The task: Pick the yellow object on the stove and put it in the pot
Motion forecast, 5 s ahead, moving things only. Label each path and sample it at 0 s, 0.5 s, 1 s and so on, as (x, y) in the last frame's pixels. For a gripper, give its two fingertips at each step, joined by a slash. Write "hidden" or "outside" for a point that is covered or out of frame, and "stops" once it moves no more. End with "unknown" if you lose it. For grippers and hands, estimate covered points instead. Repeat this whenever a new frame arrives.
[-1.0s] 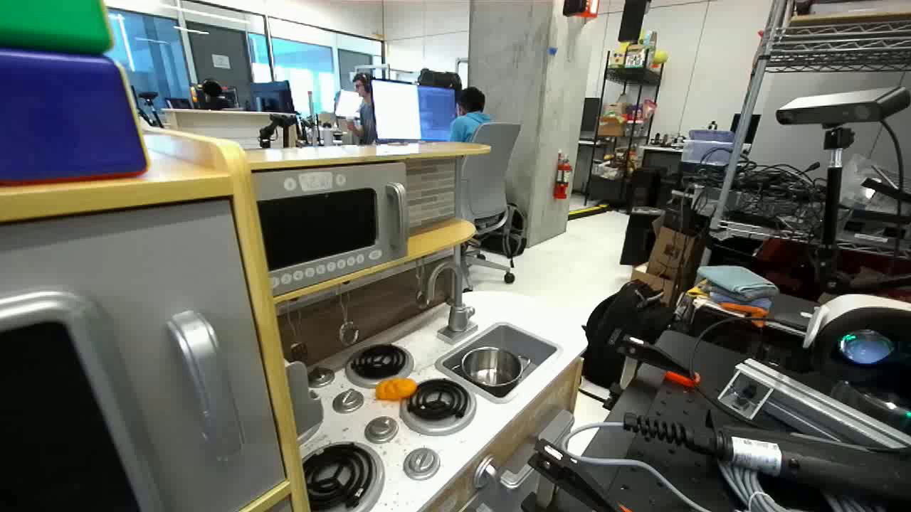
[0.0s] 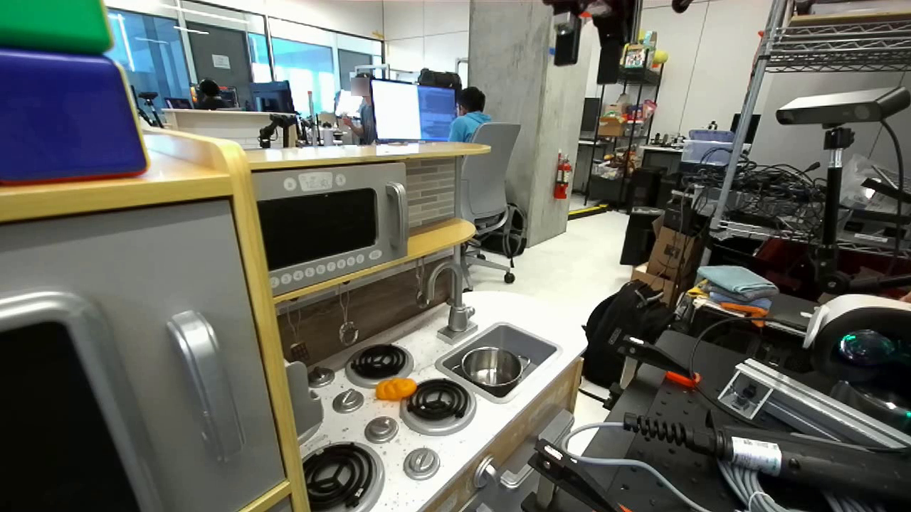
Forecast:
gripper: (606, 85)/(567, 69) (533, 196)/(483, 207) (505, 280)/(453, 306) (514, 268)/(473, 296) (527, 230)/(512, 254) (516, 233)/(512, 255) (504, 265)/(501, 290) (456, 331)/(444, 364) (429, 350)/(403, 380) (417, 367)/(383, 397) (415, 372)/(384, 402)

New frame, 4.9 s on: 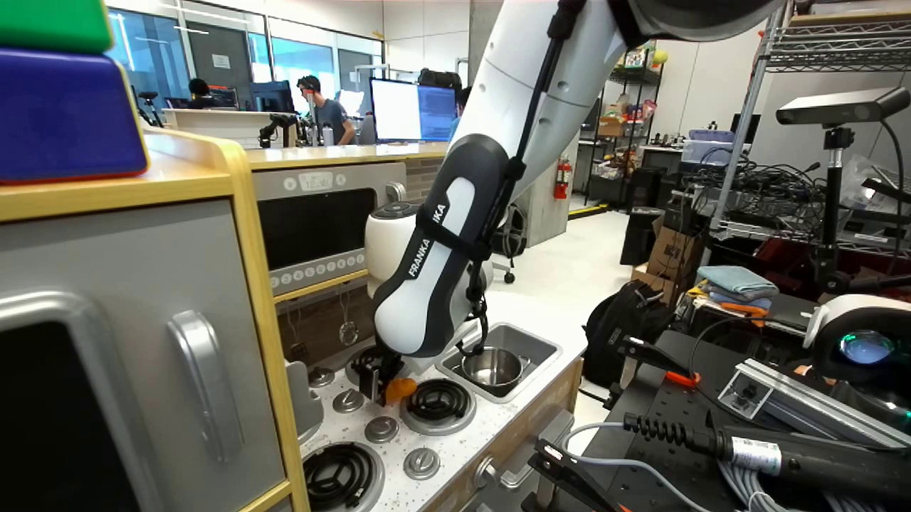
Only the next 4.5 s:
yellow-orange toy food: (396, 388) (396, 390) (406, 382) (460, 340) (500, 321) (504, 332) (496, 348) (493, 365) (494, 376) (492, 375)
gripper: (417, 370)/(383, 400) (404, 382)/(384, 401) (406, 384)/(391, 399) (460, 338)/(446, 351) (516, 320)/(501, 328) (508, 327)/(491, 331) (506, 352)/(489, 356) (502, 363)/(484, 367) (503, 353)/(468, 361) (498, 322)/(462, 331)

